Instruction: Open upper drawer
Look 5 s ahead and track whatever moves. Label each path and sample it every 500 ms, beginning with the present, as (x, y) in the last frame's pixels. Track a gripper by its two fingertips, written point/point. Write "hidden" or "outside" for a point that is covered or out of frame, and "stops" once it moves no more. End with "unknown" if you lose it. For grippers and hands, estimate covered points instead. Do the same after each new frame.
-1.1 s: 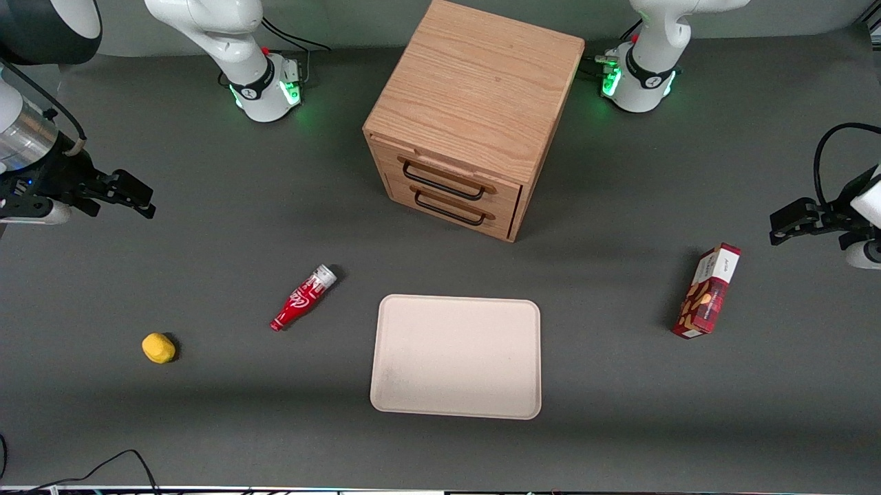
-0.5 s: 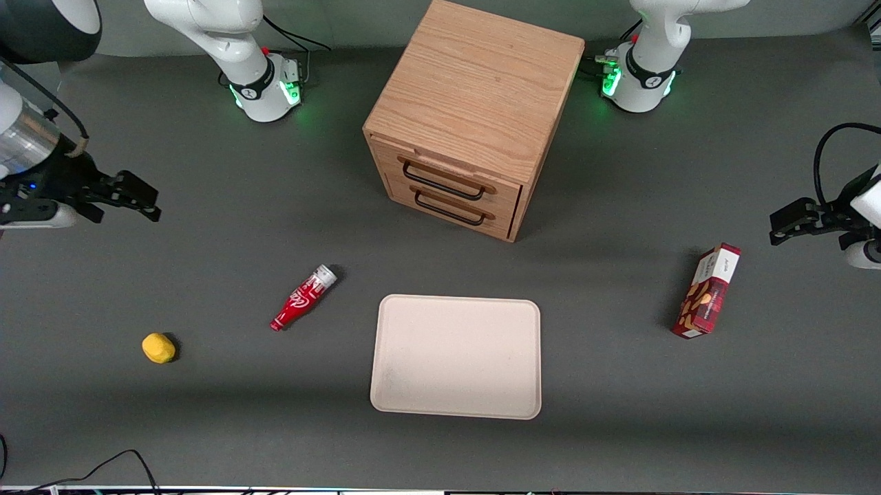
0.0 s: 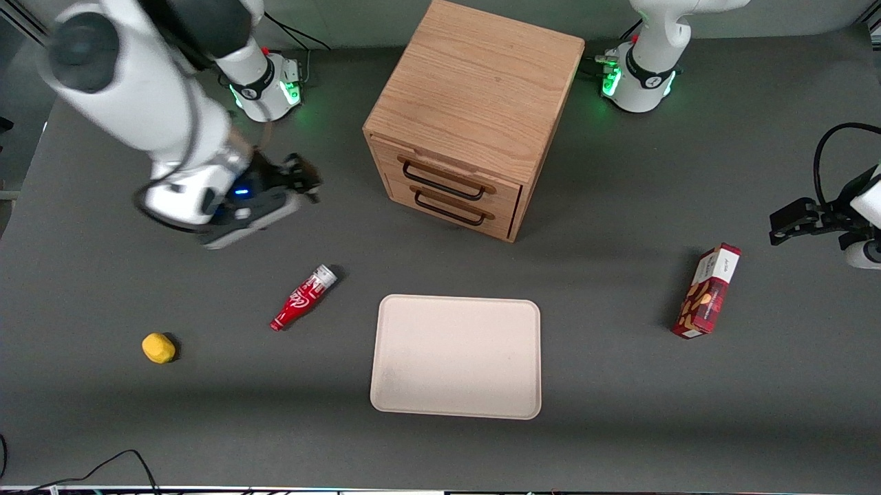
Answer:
wooden upper drawer with black handle: (468, 120) (468, 120) (468, 120) (467, 122) (465, 126) (460, 136) (446, 169) (431, 204) (423, 223) (420, 231) (420, 231)
gripper: (264, 224)/(313, 200) (385, 216)/(418, 180) (417, 221)/(442, 185) (421, 234)/(443, 197) (422, 235)/(444, 198) (416, 243)/(436, 205) (393, 279)/(412, 239) (364, 318)/(384, 275) (351, 335)/(372, 293) (342, 345)/(364, 301) (306, 360)/(340, 316)

